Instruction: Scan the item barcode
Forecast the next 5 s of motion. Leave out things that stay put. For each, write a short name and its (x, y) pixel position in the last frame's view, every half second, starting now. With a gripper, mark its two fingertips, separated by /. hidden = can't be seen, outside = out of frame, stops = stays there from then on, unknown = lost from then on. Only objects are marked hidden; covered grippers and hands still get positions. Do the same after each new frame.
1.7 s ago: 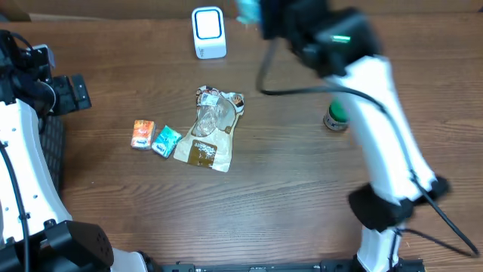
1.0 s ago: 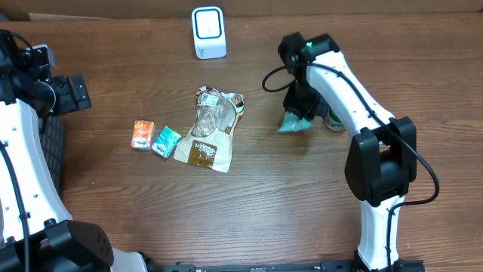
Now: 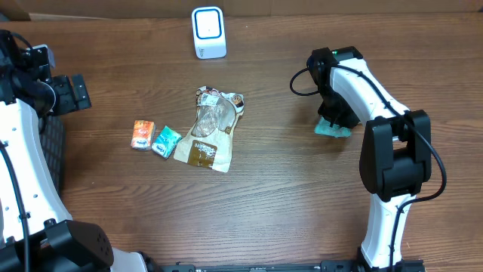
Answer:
beige and brown snack pouch: (211, 129) (211, 129) (211, 129) (211, 129) (211, 129) (207, 130) (221, 126) (245, 104) (250, 79) (253, 21) (243, 9)
robot's right gripper: (354, 123)/(359, 124) (333, 103)/(357, 105) (295, 101)/(317, 98) (254, 108)/(277, 106) (228, 125)/(246, 127) (217, 124)/(220, 126) (242, 125)/(242, 125) (256, 111)/(256, 111) (259, 98)/(259, 98) outside (234, 5)/(234, 5)

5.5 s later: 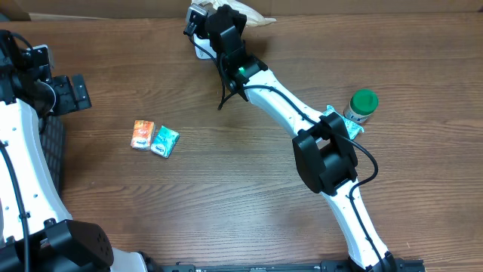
teal wipes packet: (337, 126) (337, 126) (337, 126) (337, 126) (338, 126) (340, 127) hidden (349, 127) stops
beige and brown snack pouch: (232, 11) (229, 22) (258, 59) (295, 119) (321, 123) (314, 121) (326, 121) stops
robot's right gripper: (231, 8)/(231, 8) (228, 22)/(228, 22) (275, 53)/(275, 53) (295, 101)/(295, 101) (336, 103)/(359, 101) (287, 98)/(300, 96) (291, 124)/(305, 124) (277, 109)/(295, 109) (213, 111)/(230, 110) (178, 121)/(193, 121) (173, 132)/(186, 131)

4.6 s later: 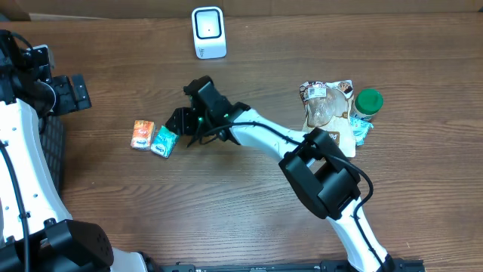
small teal tissue pack: (165, 141) (162, 144) (166, 141) (217, 136) (240, 132) (236, 133) (229, 136) (231, 131) (236, 121) (236, 112) (234, 101)
robot's right gripper: (176, 125)/(189, 124) (174, 132)/(185, 131) (180, 132)/(180, 132) (236, 120)/(238, 119) (265, 113)/(268, 113) (242, 145)/(242, 145) (228, 116)/(243, 110) (237, 130)/(246, 122) (247, 131)/(247, 131) (253, 96)/(253, 96) (253, 95)/(253, 95)

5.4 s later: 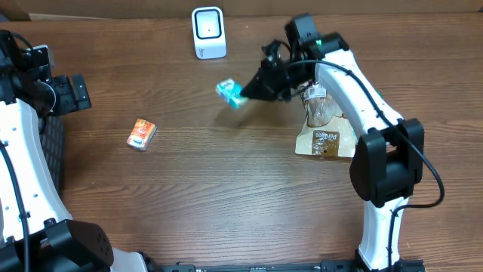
small teal tissue pack: (232, 93) (217, 16) (207, 15) hidden (295, 42) (328, 97) (341, 117) stops
robot's right gripper: (247, 95)/(247, 96) (236, 3)/(236, 3) (222, 14)/(222, 14) (218, 22)/(218, 22) (289, 37)/(289, 37) (349, 105)/(349, 105) (345, 100)/(360, 104) (215, 79)/(232, 75) (154, 120)/(169, 112) (156, 119)/(168, 112) (153, 127)/(160, 123)

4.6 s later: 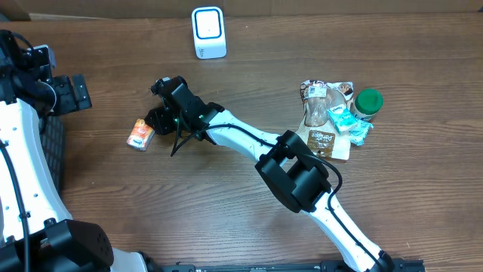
small orange tissue pack: (141, 134) (149, 137) (198, 142) (234, 146) stops
robot's right gripper: (156, 119)/(168, 112) (157, 128)/(158, 127) (222, 130)/(223, 129) (238, 114)/(249, 108) (217, 151)/(222, 150) (229, 141)/(237, 139) (270, 121)/(288, 120) (261, 139)/(276, 139) (254, 139)/(269, 140) (251, 136)/(266, 138) (244, 147)/(258, 148)

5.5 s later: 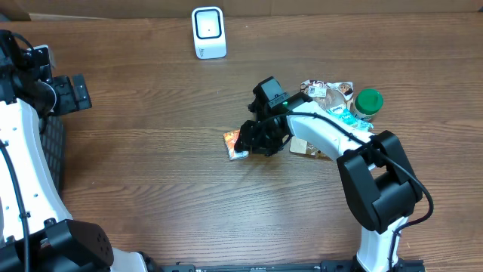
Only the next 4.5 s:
small orange tissue pack: (236, 144) (236, 144) (236, 144) (237, 144) (239, 122) (243, 94) (246, 82) (249, 93) (252, 105) hidden
robot's right gripper: (243, 148)/(258, 149) (244, 149)/(258, 149) (248, 142)/(262, 142) (244, 148)/(253, 147) (243, 143)/(243, 143) (246, 93)/(246, 93) (250, 86)/(250, 87) (241, 96)/(241, 96) (262, 111)/(262, 111) (232, 14)/(233, 14)

